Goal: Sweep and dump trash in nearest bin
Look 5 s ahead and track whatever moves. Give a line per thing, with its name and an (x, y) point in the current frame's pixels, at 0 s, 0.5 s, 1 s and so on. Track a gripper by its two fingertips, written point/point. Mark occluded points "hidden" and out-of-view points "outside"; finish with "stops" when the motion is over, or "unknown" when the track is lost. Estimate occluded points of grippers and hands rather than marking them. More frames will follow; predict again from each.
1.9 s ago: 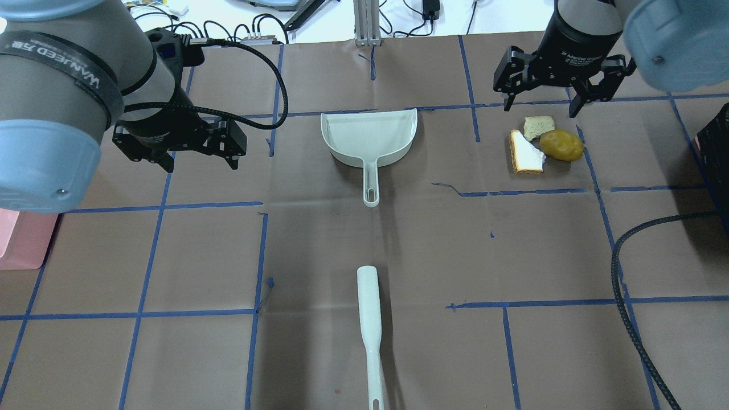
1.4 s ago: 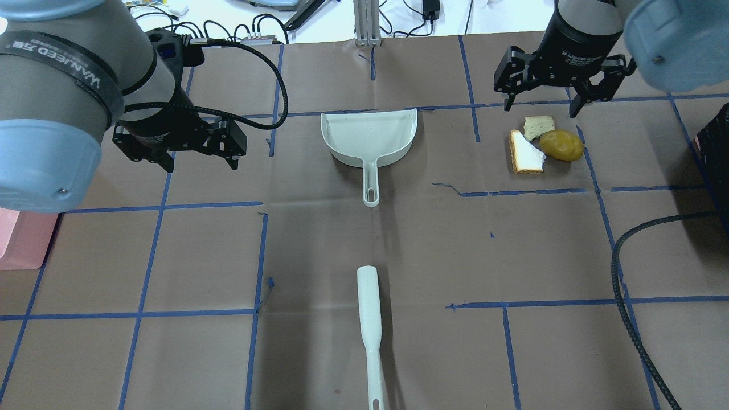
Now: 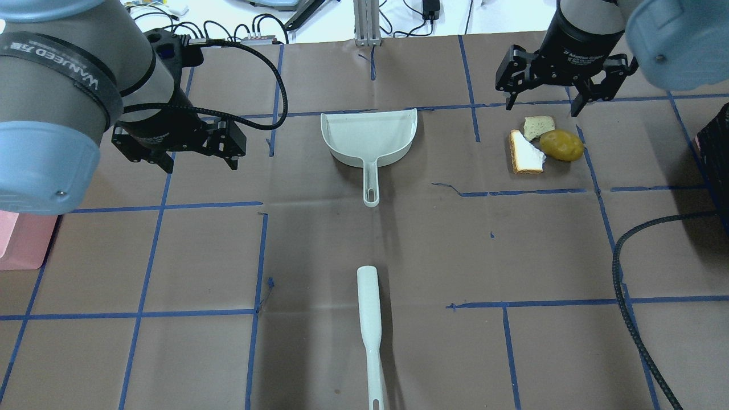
robot's left gripper: (175, 168)/(234, 165) (194, 176)/(254, 171) (226, 212)/(287, 205) (259, 278)/(318, 268) (318, 315)/(373, 309) (332, 355)/(383, 349) (360, 365)/(410, 364) (353, 383)/(402, 383) (355, 385)/(398, 385) (364, 386)/(391, 384) (374, 389)/(388, 388)

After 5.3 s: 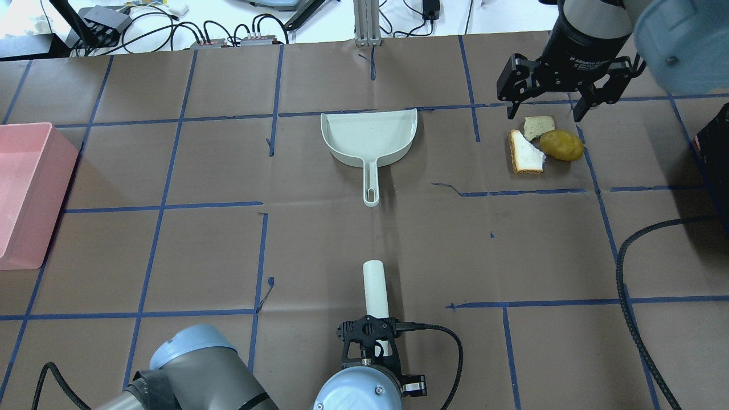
white hand brush: (380, 329) (355, 308) (305, 265) (237, 196) (213, 155) (193, 142) (190, 146) stops
robot's left gripper: (375, 382)/(390, 381) (340, 352)/(355, 351) (284, 289)/(300, 289) (221, 234)/(237, 233) (181, 189)/(197, 189) (176, 186)/(192, 184) (176, 190)/(192, 188) stops
robot's right gripper: (512, 115)/(572, 118) (511, 116)/(572, 118) (512, 114)/(572, 116) (509, 115)/(569, 117) (495, 110)/(553, 112) (444, 103)/(497, 102) (393, 112)/(443, 110) (357, 139)/(402, 137) (346, 168)/(389, 164) (349, 175)/(390, 172) (351, 179)/(392, 177)

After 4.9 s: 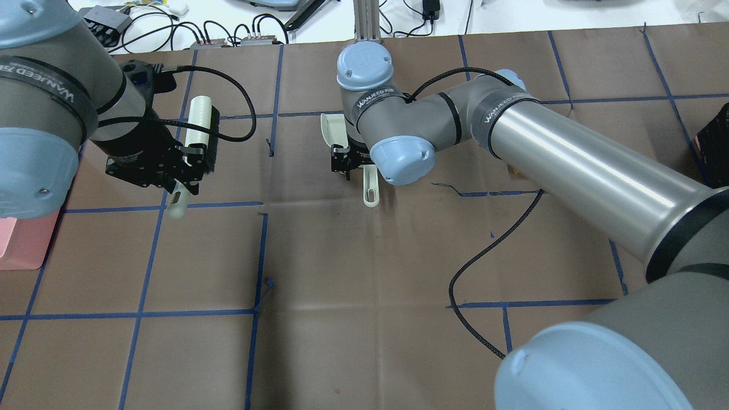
white hand brush: (195, 149) (195, 149) (195, 149) (195, 149) (195, 149) (195, 149) (197, 150) (200, 150) (212, 151) (268, 153) (338, 148)
pale green dustpan: (369, 141) (369, 141) (369, 141) (369, 141) (369, 141) (372, 137) (378, 111) (394, 97) (432, 87) (508, 78) (574, 79)
robot's left gripper: (179, 192)/(195, 190) (180, 192)/(196, 190) (181, 192)/(196, 190) (181, 192)/(197, 190) (181, 192)/(197, 190) (181, 192)/(197, 190) (182, 192)/(198, 190) (186, 192)/(202, 190) (197, 193)/(212, 191) (243, 195)/(258, 195) (327, 187)/(341, 190)
robot's right gripper: (351, 178)/(392, 177) (352, 180)/(393, 180) (353, 180)/(392, 179) (356, 180)/(389, 179) (365, 180)/(380, 180) (367, 172)/(381, 172) (371, 150)/(386, 149) (397, 130)/(413, 129) (462, 113)/(479, 109) (549, 100)/(563, 92) (650, 97)/(659, 86)

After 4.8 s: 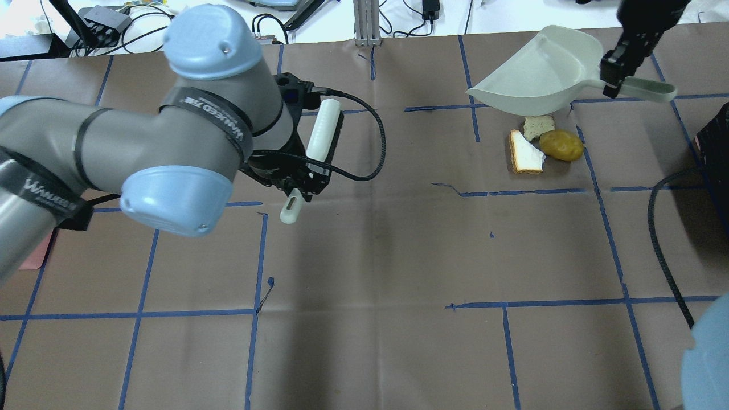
white hand brush: (317, 153) (366, 142) (416, 132) (466, 122) (497, 126) (507, 136) (512, 143) (517, 150) (529, 155) (555, 156) (577, 155)
pale green dustpan: (554, 74) (602, 86) (650, 98) (674, 116) (665, 125) (660, 129) (646, 131) (633, 134) (623, 136) (620, 138) (617, 139)
yellow-brown potato: (560, 145) (560, 145) (560, 145) (560, 145) (560, 145) (561, 145) (564, 144) (566, 144) (576, 142) (594, 138) (610, 136)
robot's left gripper: (293, 194)/(308, 196) (369, 173)/(383, 174) (422, 165)/(437, 166) (445, 156)/(459, 156) (483, 159)/(496, 161) (497, 174)/(509, 177) (495, 181)/(507, 184) (503, 186)/(516, 187) (523, 195)/(536, 196) (554, 195)/(568, 195) (592, 196)/(607, 194)
robot's right gripper: (609, 96)/(620, 86) (697, 98)/(701, 86) outside outside outside outside/(728, 104) (721, 119)/(716, 107) (704, 119)/(700, 107) (691, 126)/(687, 114) (688, 129)/(683, 117) (685, 129)/(681, 117)

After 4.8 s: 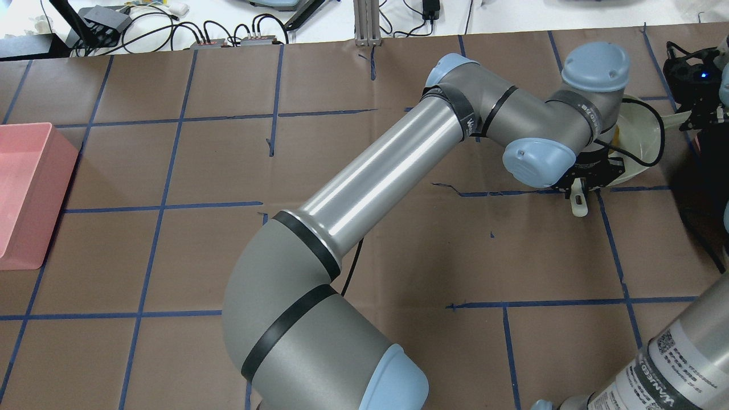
white hand brush: (569, 155) (587, 154) (601, 153) (573, 146) (547, 141) (551, 141) (558, 141) (585, 146) (578, 145) (540, 153) (493, 185)
pale green dustpan: (618, 139) (616, 140) (614, 140) (612, 140) (611, 140) (609, 140) (608, 140) (606, 140) stops
yellow-brown potato: (604, 137) (617, 136) (629, 136) (622, 136) (619, 137) (619, 137) (620, 137) (628, 138) stops
robot's left gripper: (576, 195)/(591, 194) (610, 199)/(625, 197) (601, 195)/(616, 192) (560, 180)/(574, 178) (539, 176)/(552, 175) (541, 174)/(554, 173) (559, 180)/(572, 179) (592, 187)/(607, 185) (574, 183)/(588, 182) (535, 193)/(549, 192) (480, 234)/(495, 232)
robot's right gripper: (686, 129)/(681, 117) (683, 131)/(679, 120) (681, 133)/(677, 121) (678, 132)/(673, 120) (677, 132)/(672, 120) (676, 133)/(672, 121) (676, 133)/(672, 121) (674, 133)/(670, 121) stops

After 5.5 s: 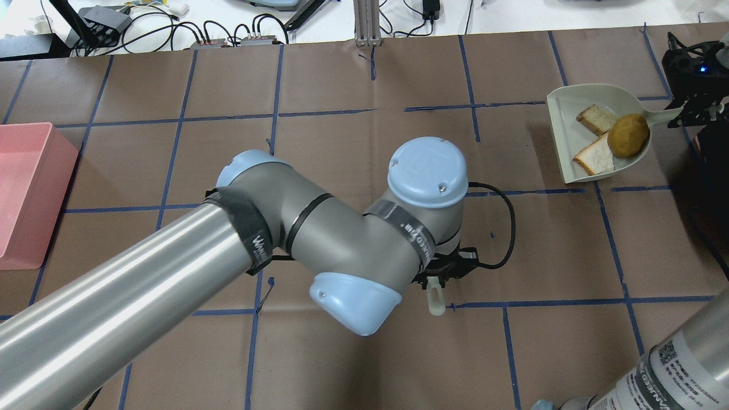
white hand brush: (431, 243) (385, 269) (373, 283) (369, 303) (367, 318) (371, 324) (373, 329) (372, 331) stops
pale green dustpan: (600, 131) (606, 127) (623, 123) (653, 130) (680, 136) (712, 140) hidden hidden hidden hidden hidden
large white bread piece: (595, 156) (601, 153) (617, 151) (649, 159) (680, 165) hidden hidden hidden hidden hidden hidden
small bread piece: (597, 120) (602, 115) (617, 111) (646, 118) (674, 122) hidden hidden hidden hidden hidden hidden
yellow-brown potato: (628, 136) (636, 131) (657, 127) (689, 134) (718, 139) hidden hidden hidden hidden hidden hidden
robot's left gripper: (426, 282)/(441, 281) (379, 311)/(393, 310) (369, 324)/(383, 323) (363, 346)/(377, 346) (360, 367)/(375, 366) (364, 373)/(378, 373) (364, 379)/(379, 379) (365, 381)/(379, 381) (362, 385)/(377, 385) (359, 386)/(380, 385) (355, 377)/(390, 376)
robot's right gripper: (674, 126)/(670, 114) (682, 123)/(677, 110) (707, 116)/(701, 102) outside outside outside outside outside outside outside outside

